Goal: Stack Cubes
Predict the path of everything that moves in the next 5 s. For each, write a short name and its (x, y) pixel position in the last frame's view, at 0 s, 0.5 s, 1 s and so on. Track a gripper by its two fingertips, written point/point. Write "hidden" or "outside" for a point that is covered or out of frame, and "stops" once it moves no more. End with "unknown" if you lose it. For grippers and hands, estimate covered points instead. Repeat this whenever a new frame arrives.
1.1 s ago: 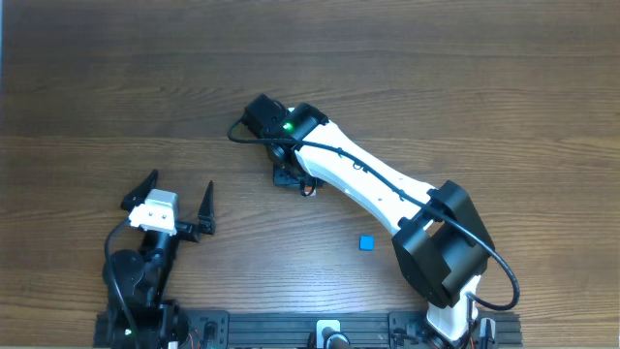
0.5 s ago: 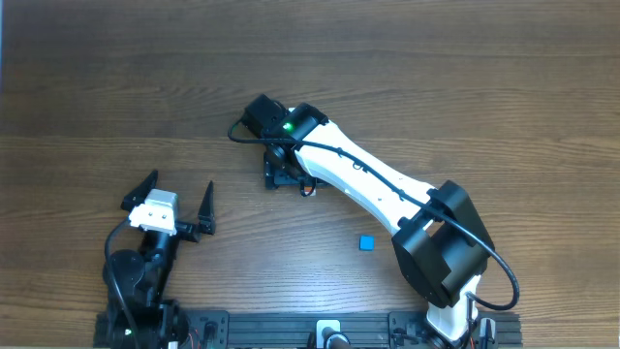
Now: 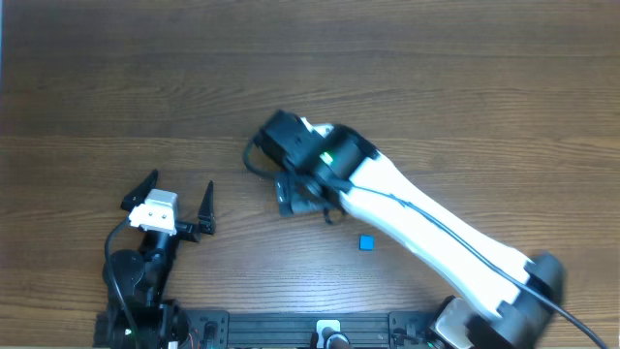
robot's right gripper: (292, 195)/(344, 188) (331, 245)/(379, 242) (342, 248)/(387, 252) (349, 247)/(379, 250) (351, 242)/(375, 244) (357, 242)/(368, 242) (347, 208)/(354, 209) (308, 170)/(316, 170) (301, 172)/(308, 172) stops

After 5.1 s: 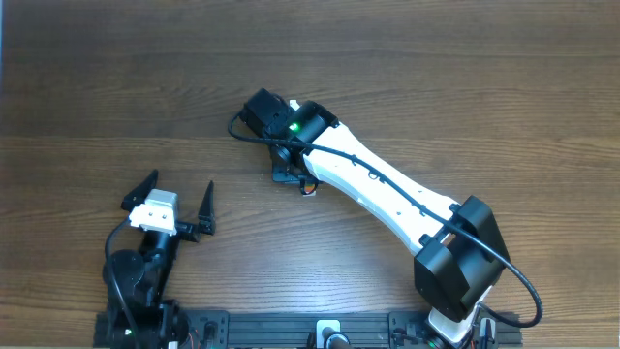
robot's right gripper: (301, 171)/(308, 171) (297, 174)/(314, 173) (283, 171)/(330, 170) (406, 62)/(465, 70) (430, 150)/(484, 159) (429, 174)/(482, 175) (420, 179)/(472, 177) stops

